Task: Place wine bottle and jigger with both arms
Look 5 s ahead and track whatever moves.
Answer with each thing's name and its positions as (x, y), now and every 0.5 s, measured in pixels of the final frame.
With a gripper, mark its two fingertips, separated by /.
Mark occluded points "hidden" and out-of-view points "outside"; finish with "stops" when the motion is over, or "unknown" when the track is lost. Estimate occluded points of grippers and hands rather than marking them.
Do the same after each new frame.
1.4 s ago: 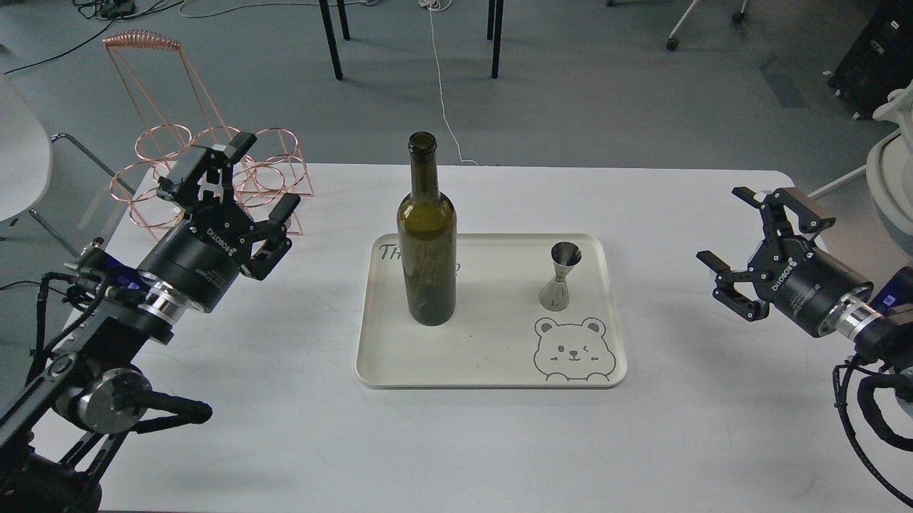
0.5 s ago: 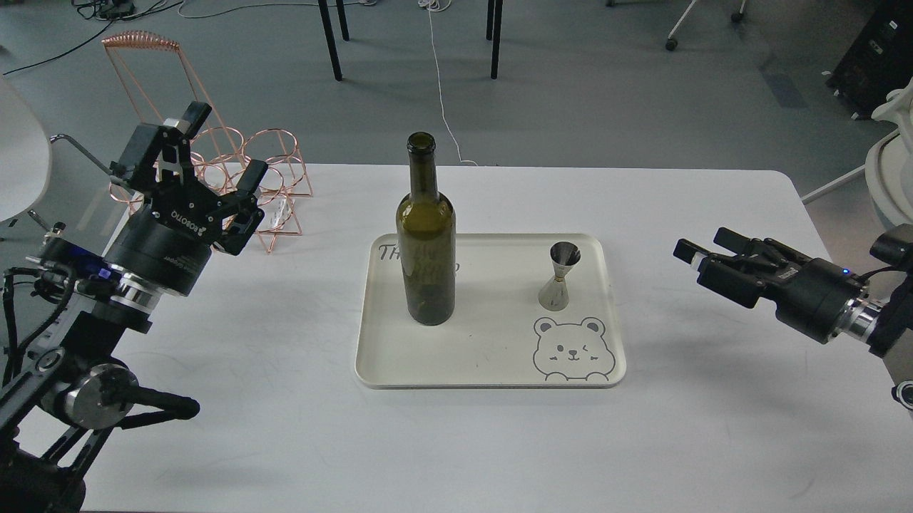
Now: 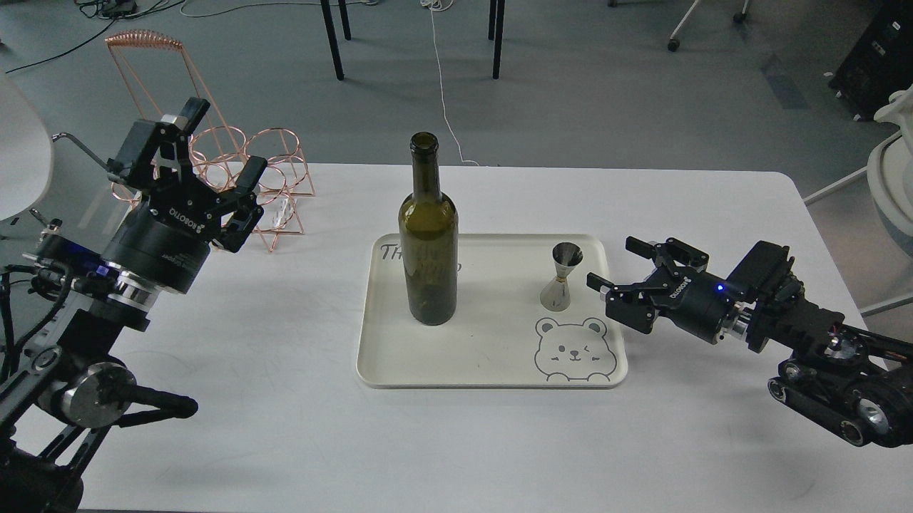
steel jigger: (561, 276) (561, 264) (561, 252) (646, 235) (767, 249) (768, 268) (751, 275) (760, 278) stops
robot's left gripper: (201, 101)/(259, 154) (201, 99)/(259, 153) (201, 96)/(260, 150) (199, 94)/(259, 148) (203, 94)/(264, 148) (203, 92)/(264, 146) (204, 92)/(264, 146) (207, 92)/(268, 146) (272, 79)/(306, 126) (420, 189)/(383, 143) (453, 188)/(416, 142)
robot's right gripper: (586, 280)/(620, 248) (552, 267)/(571, 251) (547, 260)/(553, 255) (619, 191)/(626, 186) (759, 245)/(769, 243) (753, 261)/(766, 259) (734, 266)/(779, 259) (800, 291)/(848, 291) (815, 208)/(826, 246) (860, 122)/(817, 182) (870, 121)/(827, 181)

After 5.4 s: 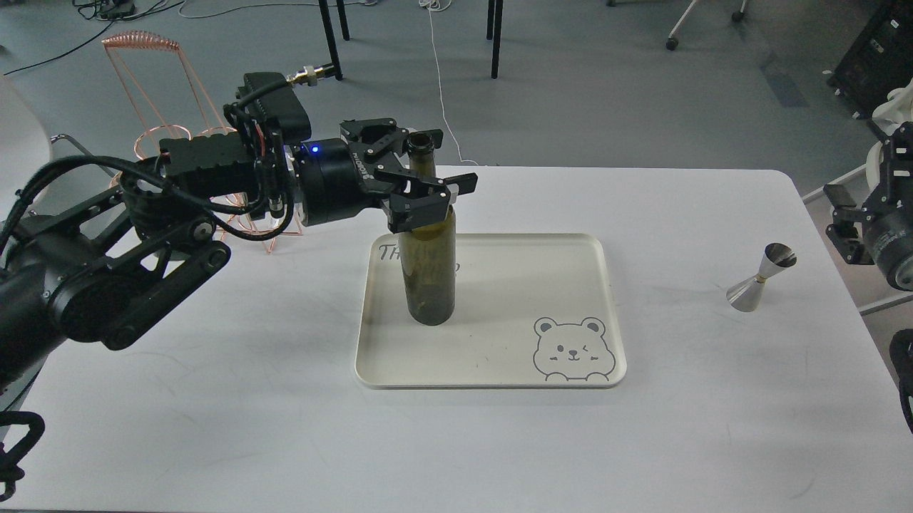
dark green wine bottle: (427, 239) (409, 221) (302, 68) (251, 62) (241, 98) (240, 117) (240, 132) (254, 155) stops
robot's left gripper: (476, 168)/(456, 146) (452, 126)/(449, 123) outside outside outside outside (249, 17)/(243, 13) (267, 65)/(249, 57) (275, 74)/(230, 54) (256, 58)/(254, 57) (270, 70)/(219, 50)
robot's right gripper: (877, 121)/(833, 181) (874, 123)/(831, 183) (869, 125)/(827, 184) (868, 127)/(825, 186) (868, 128)/(826, 188) (866, 130)/(825, 189) (865, 133)/(824, 192) (863, 138)/(823, 197) stops

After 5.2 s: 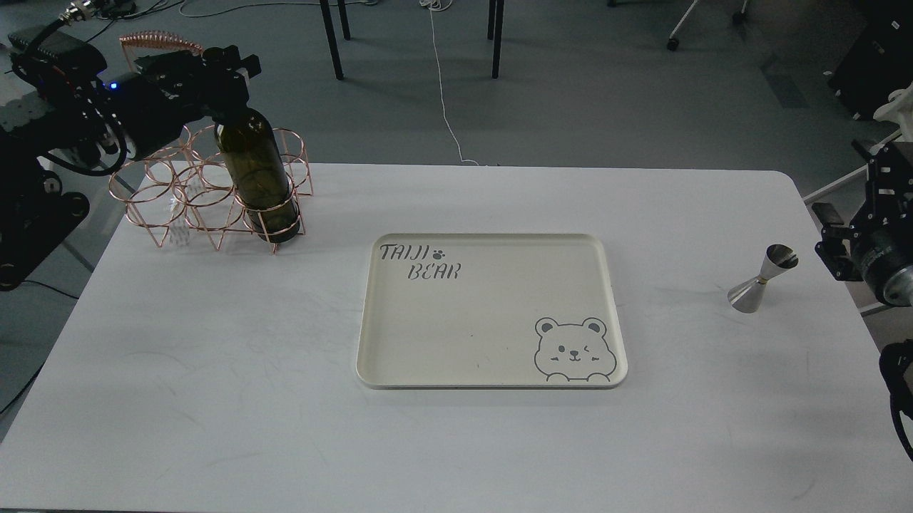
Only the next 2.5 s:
robot's left gripper: (264, 65)/(230, 52) (251, 55)/(250, 55) (259, 59)/(205, 39) (223, 53)/(167, 36) (202, 54)/(200, 94) (222, 143)/(263, 191)
robot's right gripper: (862, 141)/(822, 200) (861, 142)/(820, 200) (856, 144)/(817, 202) (860, 142)/(819, 202) (817, 151)/(777, 209) (778, 156)/(739, 212)

